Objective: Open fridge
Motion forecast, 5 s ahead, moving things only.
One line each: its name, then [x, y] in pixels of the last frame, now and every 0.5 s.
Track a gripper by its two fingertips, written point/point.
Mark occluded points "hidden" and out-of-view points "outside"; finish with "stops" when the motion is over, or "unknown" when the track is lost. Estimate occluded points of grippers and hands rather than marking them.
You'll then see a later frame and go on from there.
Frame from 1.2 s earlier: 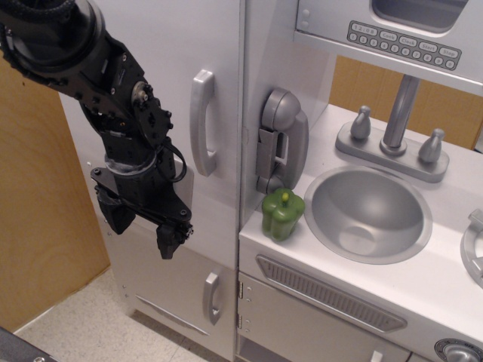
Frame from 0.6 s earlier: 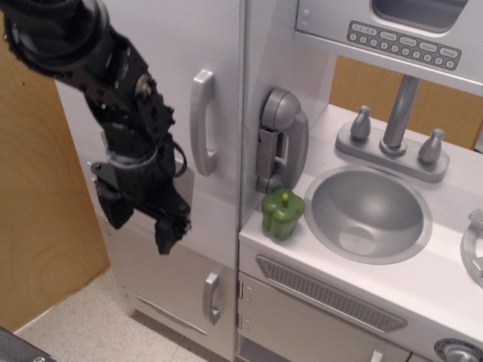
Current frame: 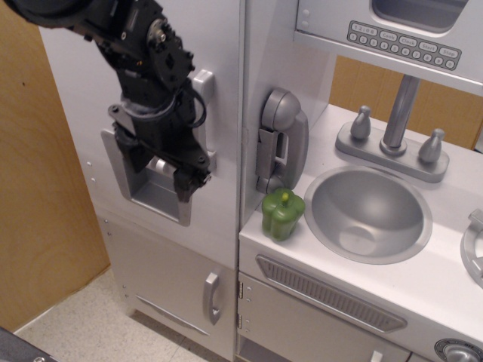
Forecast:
silver upper fridge door: [152, 118] [152, 118] [152, 118] [149, 119] [131, 129] [119, 134] [117, 135] [117, 135] [114, 137] [77, 146] [41, 155]
black robot gripper: [137, 172]/[183, 201] [154, 137]/[203, 161] [165, 123]/[208, 140] [178, 125]/[202, 135] [134, 146]/[157, 159] [128, 189]/[165, 214] [181, 208]/[231, 236] [208, 169]/[261, 189] [178, 152]/[235, 170] [104, 154]/[153, 175] [30, 155]/[71, 180]

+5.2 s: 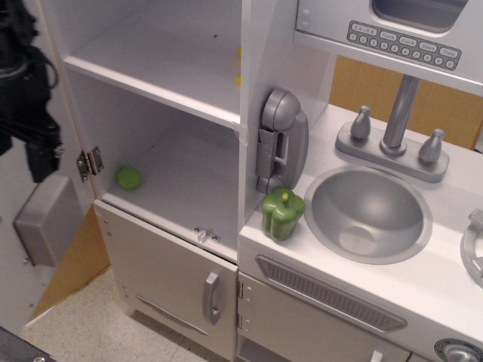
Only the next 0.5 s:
silver upper fridge door: [26, 158] [17, 140]
black robot gripper: [0, 156]/[38, 182] [0, 145]/[28, 170]

